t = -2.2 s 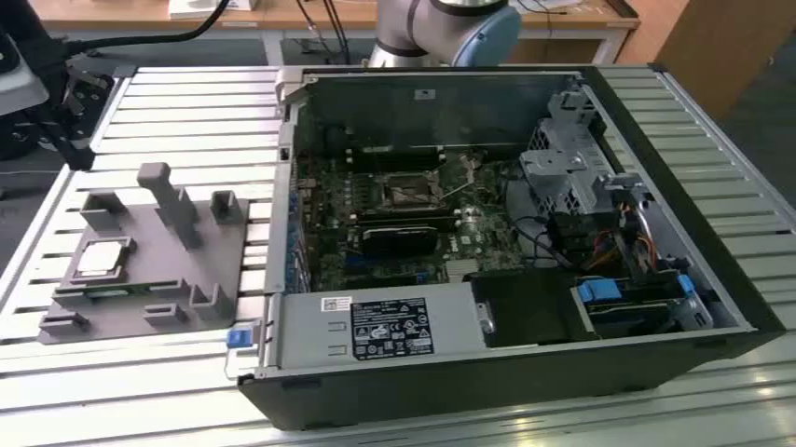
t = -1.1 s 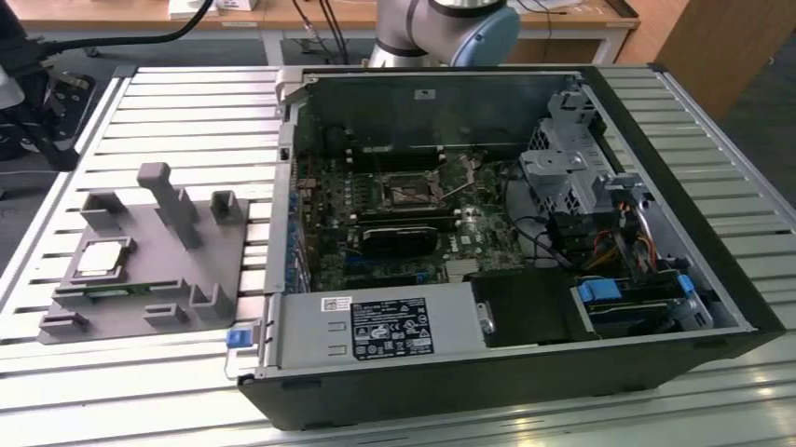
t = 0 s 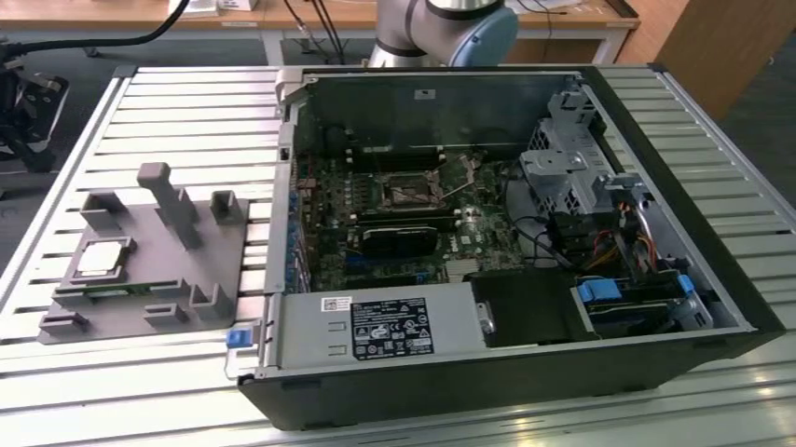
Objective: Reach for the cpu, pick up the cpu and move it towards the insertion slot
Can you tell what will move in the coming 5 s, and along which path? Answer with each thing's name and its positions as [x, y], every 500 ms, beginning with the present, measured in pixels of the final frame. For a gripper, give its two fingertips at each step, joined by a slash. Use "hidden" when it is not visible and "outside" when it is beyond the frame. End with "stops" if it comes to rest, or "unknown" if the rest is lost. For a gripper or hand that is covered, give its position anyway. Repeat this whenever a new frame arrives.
black two-finger gripper: [36, 170]/[51, 160] [34, 171]/[52, 165] [31, 172]/[54, 169] [24, 175]/[64, 172] [16, 177]/[76, 174] [16, 180]/[80, 177] [18, 183]/[82, 180] [20, 186]/[84, 184] [22, 189]/[86, 187] [24, 192]/[88, 189] [27, 196]/[89, 192]

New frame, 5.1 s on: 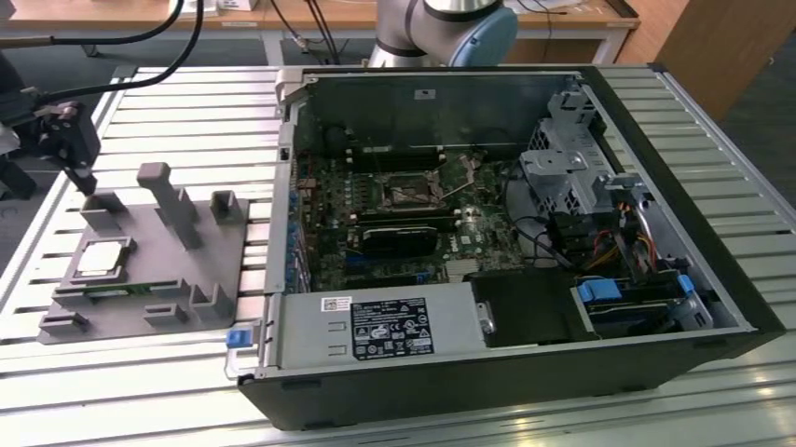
black two-finger gripper: [27, 196]/[90, 192] [28, 200]/[91, 196] [29, 203]/[92, 199] [31, 207]/[93, 202] [33, 211]/[94, 206] [35, 215]/[94, 212] [38, 219]/[96, 216] [40, 223]/[97, 219] [42, 226]/[99, 223] [45, 230]/[101, 226] [47, 233]/[104, 228]

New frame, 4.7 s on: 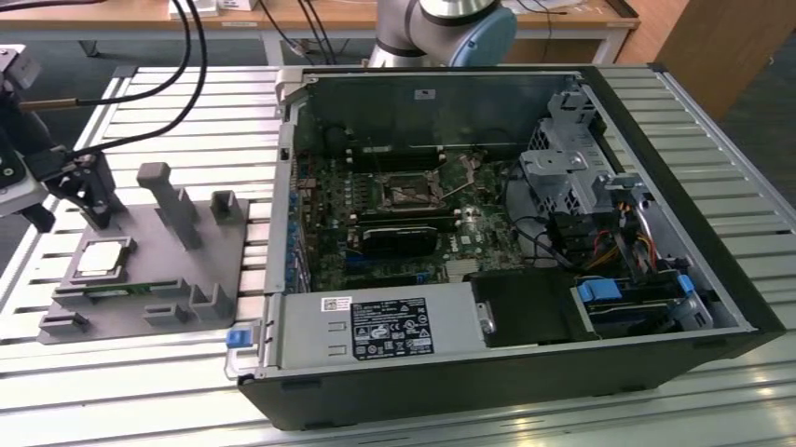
black two-finger gripper: [46, 231]/[102, 226] [48, 234]/[105, 230] [50, 237]/[107, 233] [52, 241]/[108, 237] [54, 244]/[111, 240] [56, 247]/[114, 242] [57, 250]/[117, 245] [58, 252]/[120, 247] [60, 254]/[122, 250] stops

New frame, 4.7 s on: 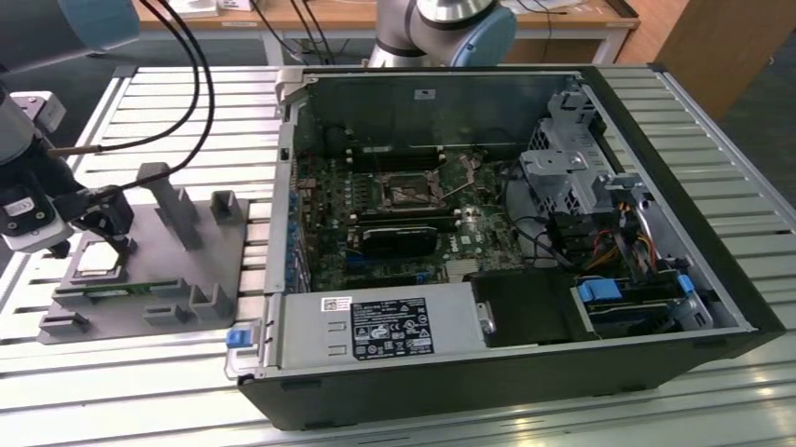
black two-finger gripper: [62, 257]/[123, 252] [64, 259]/[123, 254] [66, 261]/[124, 256] [68, 263]/[124, 258] [70, 264]/[124, 260] [73, 264]/[124, 260] stops

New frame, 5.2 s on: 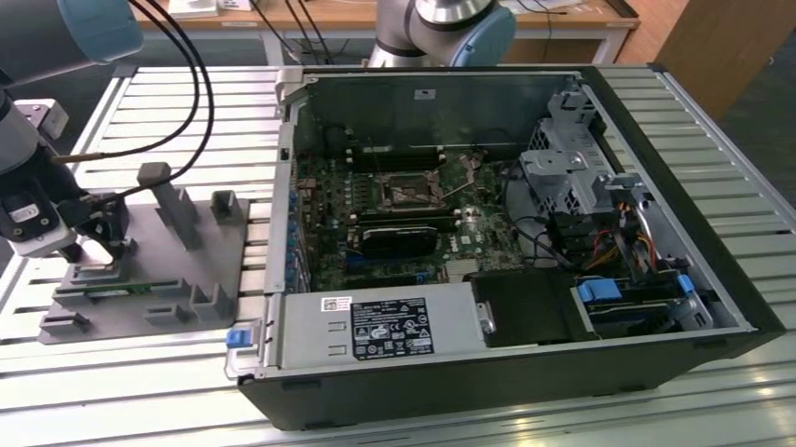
silver square CPU: [94, 251] [93, 250] [92, 248] [91, 247] [89, 246] [88, 245] [86, 244] [84, 241] [80, 238] [77, 235] [75, 232]
black two-finger gripper: [75, 260]/[117, 255] [73, 258]/[116, 253] [72, 257]/[115, 252] [70, 256]/[113, 251] [69, 254]/[112, 250] [67, 253]/[111, 249] [65, 251]/[109, 247] [63, 250]/[107, 245] [59, 247]/[104, 242] [56, 244]/[102, 239] [54, 241]/[100, 236]

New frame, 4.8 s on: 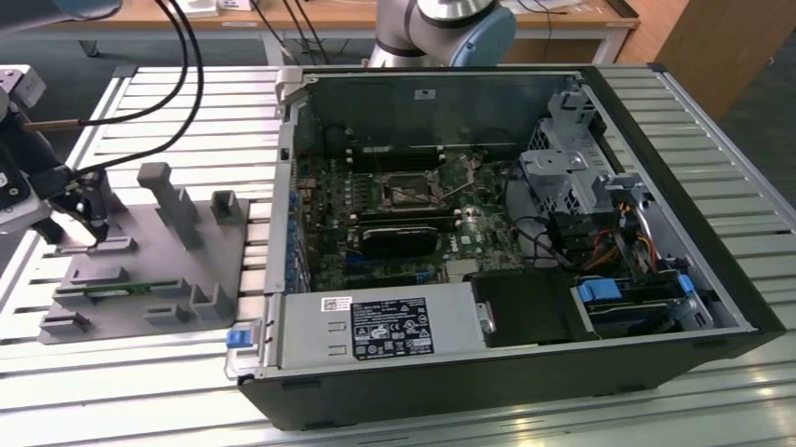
silver square CPU: [76, 233] [74, 231] [71, 229] [68, 226] [65, 222] [62, 219] [58, 216] [55, 213] [52, 210] [50, 206] [46, 202]
black two-finger gripper: [55, 242]/[101, 237] [52, 239]/[98, 235] [49, 236]/[96, 233] [46, 233]/[93, 229] [42, 230]/[90, 226] [39, 227]/[88, 223] [36, 223]/[85, 219] [32, 219]/[82, 216] [29, 216]/[80, 214] [25, 212]/[77, 209] [21, 208]/[74, 205]

